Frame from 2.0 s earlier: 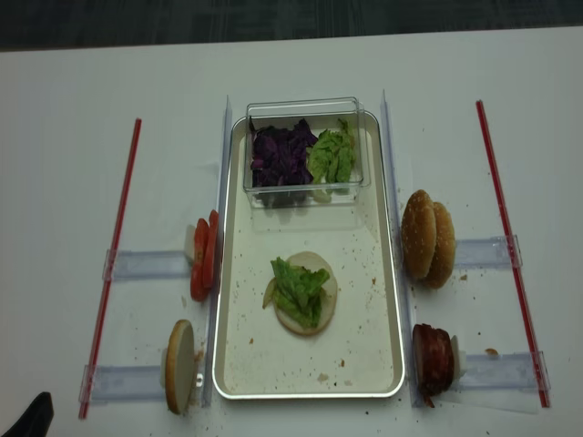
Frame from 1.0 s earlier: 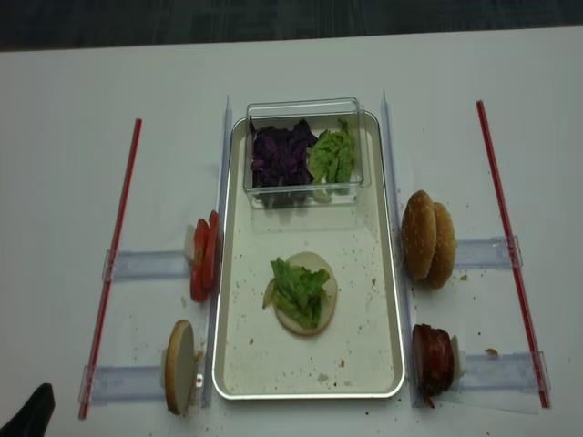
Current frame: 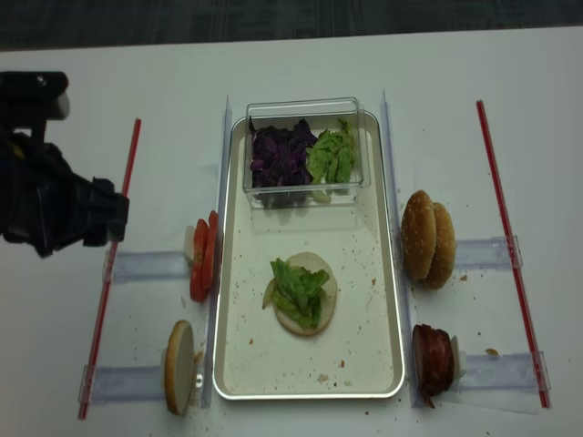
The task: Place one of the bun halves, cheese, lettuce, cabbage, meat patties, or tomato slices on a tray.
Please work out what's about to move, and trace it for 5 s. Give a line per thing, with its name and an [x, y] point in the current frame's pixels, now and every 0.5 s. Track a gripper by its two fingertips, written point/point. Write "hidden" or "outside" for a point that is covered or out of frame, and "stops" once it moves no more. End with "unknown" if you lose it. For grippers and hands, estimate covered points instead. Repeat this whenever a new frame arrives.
robot's left gripper: [40, 224]/[89, 221] [72, 220]/[115, 218] [75, 225]/[118, 222] [122, 227]/[165, 227] [185, 222]/[229, 227] [199, 238]/[243, 243] [210, 239]/[248, 243] [206, 243]/[244, 247] [201, 239]/[224, 242] [204, 238]/[209, 238] [202, 240]/[206, 240]

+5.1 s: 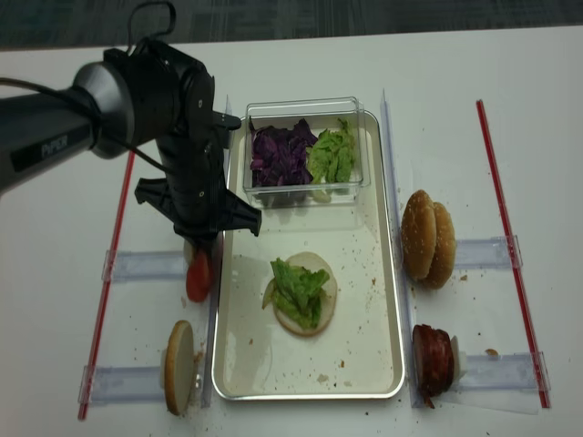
red tomato slice: [205, 250] [205, 242] [216, 229] [226, 217] [245, 206] [287, 196] [316, 193] [320, 230] [312, 257] [308, 263] [308, 272]
robot's left gripper: [202, 240]/[206, 241] [202, 227]/[206, 228] [209, 192]/[213, 193] [203, 184]/[207, 184] [251, 192]/[255, 192] [316, 179]/[320, 180] [342, 175]/[346, 175] [351, 219]/[354, 219] [343, 255]/[346, 255] [330, 241]/[333, 240] [332, 256]/[335, 256]

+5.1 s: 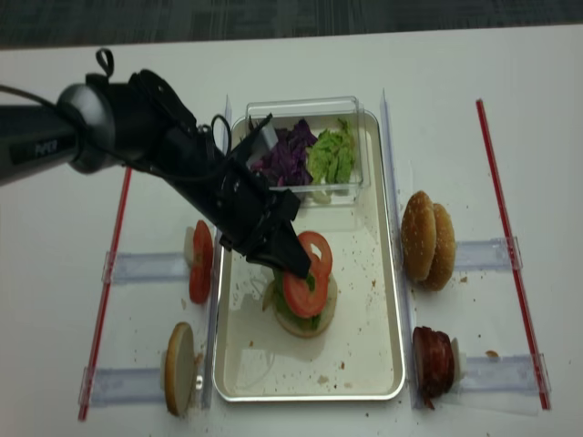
red tomato slice: [308, 274] [306, 285] [304, 295] stops
robot's left gripper: [332, 259]/[335, 258] [328, 274]/[331, 273] [325, 280]/[327, 280] [322, 281]/[326, 280] [317, 282]/[331, 278] [316, 282]/[336, 276] [318, 271]/[338, 266] [306, 265]/[327, 261] [288, 236]/[310, 234] [271, 196]/[300, 197] [198, 157]/[238, 167]

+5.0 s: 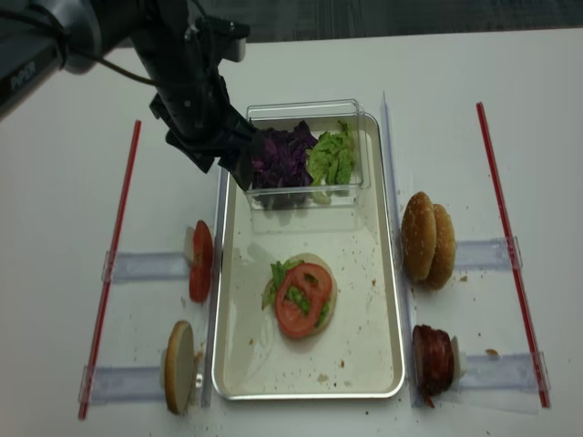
robot's left gripper: [203, 158]/[243, 167] [181, 154]/[223, 164] [131, 143]/[174, 153] [46, 143]/[91, 145] [38, 146]/[82, 144] [58, 140]/[100, 137] [43, 158]/[88, 156] [26, 187]/[75, 185] [11, 271]/[63, 270] [9, 353]/[61, 354] outside/[37, 383]

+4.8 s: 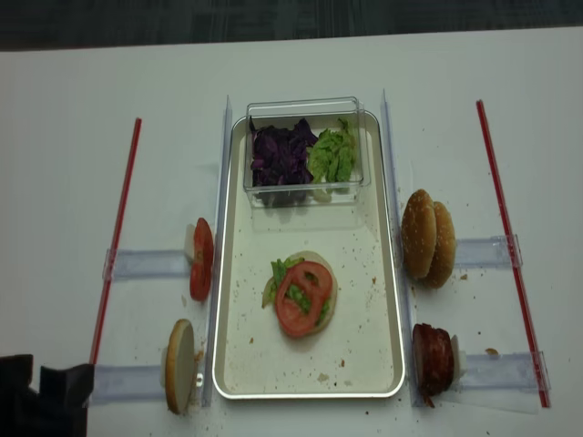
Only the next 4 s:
robot's left gripper: outside/[51, 369] outside/[26, 392] outside/[19, 395] outside/[19, 395] outside/[19, 395] outside/[13, 393] outside/[12, 393] outside/[8, 393] outside/[8, 393]

